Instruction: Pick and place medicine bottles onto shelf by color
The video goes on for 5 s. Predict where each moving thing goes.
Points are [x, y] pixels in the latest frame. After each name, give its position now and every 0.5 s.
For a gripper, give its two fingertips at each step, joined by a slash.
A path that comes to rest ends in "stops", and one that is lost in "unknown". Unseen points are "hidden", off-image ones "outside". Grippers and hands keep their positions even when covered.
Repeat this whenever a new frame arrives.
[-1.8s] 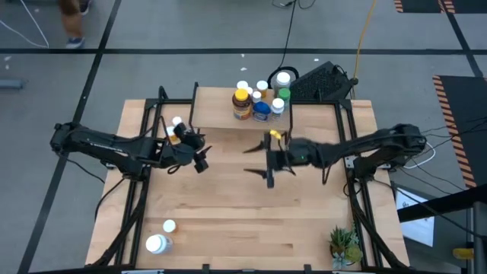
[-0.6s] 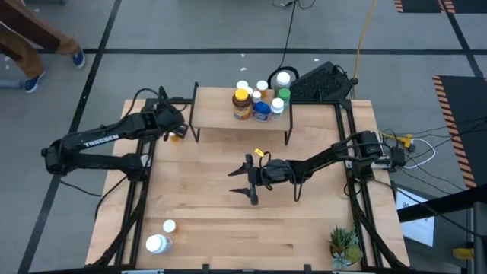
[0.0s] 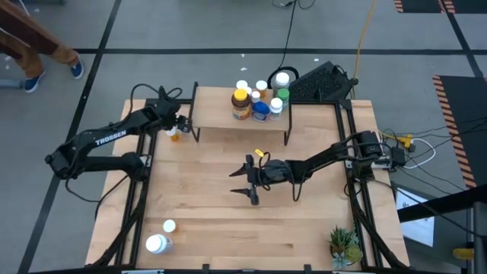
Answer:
orange pill bottle with white cap: [173, 134] [173, 134] [173, 134] [173, 134] [173, 134] [173, 134] [172, 131] [176, 119] [188, 111] [203, 105] [219, 98]
robot's left gripper: [173, 117]/[183, 120] [183, 117]/[191, 122] [169, 111]/[178, 115] [164, 127]/[174, 130] [164, 129]/[176, 133] [168, 130]/[176, 133] [168, 127]/[176, 130] [170, 117]/[178, 121] [174, 110]/[182, 114] [198, 101]/[205, 108] [213, 91]/[219, 98]
robot's right gripper: [230, 190]/[229, 176] [230, 188]/[229, 175] [231, 189]/[230, 175] [231, 188]/[230, 175] [231, 187]/[230, 174] [231, 187]/[230, 174] [231, 187]/[230, 174] [234, 186]/[233, 174] [240, 186]/[239, 173] stops

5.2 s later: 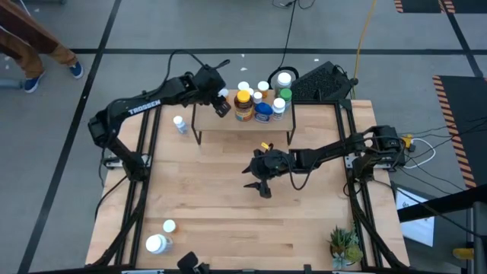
robot's left gripper: [218, 93]/[224, 99] [221, 93]/[227, 99] [220, 92]/[228, 101] [216, 88]/[226, 99] [188, 98]/[198, 109] [177, 123]/[185, 133] [172, 121]/[181, 131] [169, 115]/[179, 124] [173, 114]/[181, 121] [175, 119]/[182, 124] [163, 124]/[171, 128]
robot's right gripper: [243, 186]/[242, 173] [243, 185]/[242, 173] [243, 185]/[242, 173] [243, 185]/[242, 173] [244, 186]/[243, 173] [244, 192]/[242, 179] [246, 198]/[242, 185] [247, 198]/[243, 185] [248, 198]/[244, 185] [248, 198]/[245, 185] [240, 191]/[237, 177]

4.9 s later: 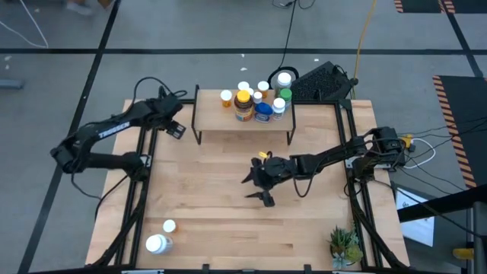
small white bottle with blue label: hidden [181, 145] [206, 167] [212, 168] [218, 168] [228, 173] [242, 177] [248, 178] [245, 175] [240, 171] [235, 165]
robot's left gripper: [164, 122]/[172, 127] [172, 136]/[180, 139] [199, 159]/[205, 164] [209, 162]/[215, 167] [213, 161]/[218, 166] [216, 163]/[221, 170] [228, 165]/[230, 184] [246, 170]/[247, 188] [248, 171]/[248, 182] [244, 167]/[244, 177] [232, 156]/[233, 167]
robot's right gripper: [244, 197]/[241, 183] [229, 186]/[229, 172] [214, 189]/[215, 173] [213, 182]/[218, 164] [217, 173]/[222, 160] [222, 176]/[224, 168] [247, 186]/[245, 177] [248, 184]/[246, 175] [248, 184]/[246, 175] [246, 181]/[244, 167] [246, 176]/[247, 160]

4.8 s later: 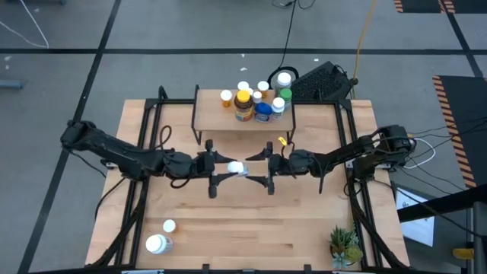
small white bottle with blue label: [237, 168] [231, 161] [226, 150] [223, 130] [224, 116] [223, 112] [223, 111] [223, 111] [225, 110] stops
robot's left gripper: [237, 162]/[238, 173] [228, 152]/[229, 162] [224, 143]/[227, 154] [223, 124]/[225, 134] [225, 108]/[227, 117] [223, 102]/[227, 114] [205, 98]/[215, 115] [203, 101]/[216, 115] [208, 100]/[221, 113] [202, 97]/[215, 110] [200, 130]/[208, 148]
robot's right gripper: [245, 176]/[245, 160] [256, 172]/[258, 156] [269, 173]/[270, 157] [267, 171]/[268, 155] [267, 170]/[268, 155] [267, 170]/[268, 155] [267, 171]/[268, 155] [266, 170]/[267, 154] [266, 170]/[267, 155] [267, 171]/[268, 155] [257, 185]/[254, 169]

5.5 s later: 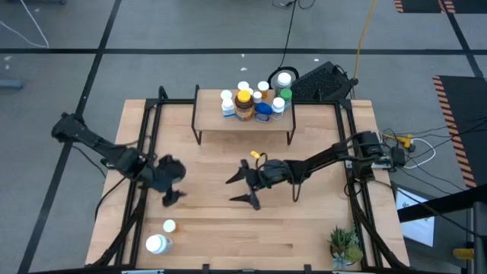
orange pill bottle with white cap: [170, 227] hidden [170, 227] [170, 228] [171, 227] [172, 224] [171, 227] [169, 230] hidden [197, 199] [204, 191]
large white bottle: [158, 244] [158, 244] [158, 245] [157, 250] stops
robot's left gripper: [184, 175]/[187, 194] [175, 209]/[173, 230] [171, 211]/[169, 232] [175, 216]/[170, 237] [179, 214]/[175, 236] [185, 203]/[183, 225] [180, 211]/[176, 232] [174, 212]/[170, 233] [178, 212]/[176, 224] [199, 172]/[198, 183] [206, 176]/[207, 188]
robot's right gripper: [229, 198]/[226, 183] [225, 198]/[222, 182] [223, 195]/[223, 179] [225, 201]/[224, 185] [224, 199]/[224, 183] [224, 200]/[224, 183] [225, 200]/[224, 184] [225, 200]/[224, 184] [225, 200]/[224, 184] [227, 197]/[228, 181] [231, 191]/[235, 177]

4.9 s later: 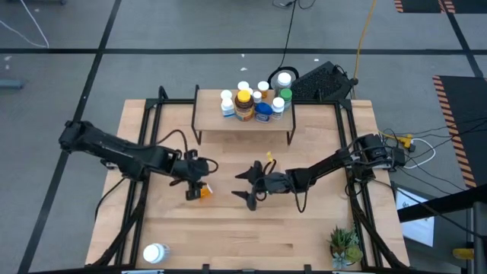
orange pill bottle with white cap: [204, 191] [205, 190] [205, 190] [205, 189] [215, 178] [228, 184] [232, 186] [232, 188] [231, 193] [230, 189] [227, 163]
robot's left gripper: [206, 172]/[206, 183] [207, 177]/[209, 191] [208, 184]/[210, 199] [211, 186]/[212, 194] [223, 172]/[223, 182] [235, 176]/[232, 190] [240, 177]/[238, 191] [232, 180]/[230, 193] [234, 190]/[230, 203] [234, 191]/[230, 203] [233, 178]/[231, 191]
robot's right gripper: [231, 192]/[234, 178] [231, 190]/[235, 177] [231, 190]/[235, 177] [231, 190]/[235, 177] [229, 188]/[233, 173] [228, 194]/[230, 179] [226, 193]/[227, 180] [230, 193]/[231, 183] [228, 198]/[229, 188] [227, 198]/[229, 189] [229, 191]/[235, 177]

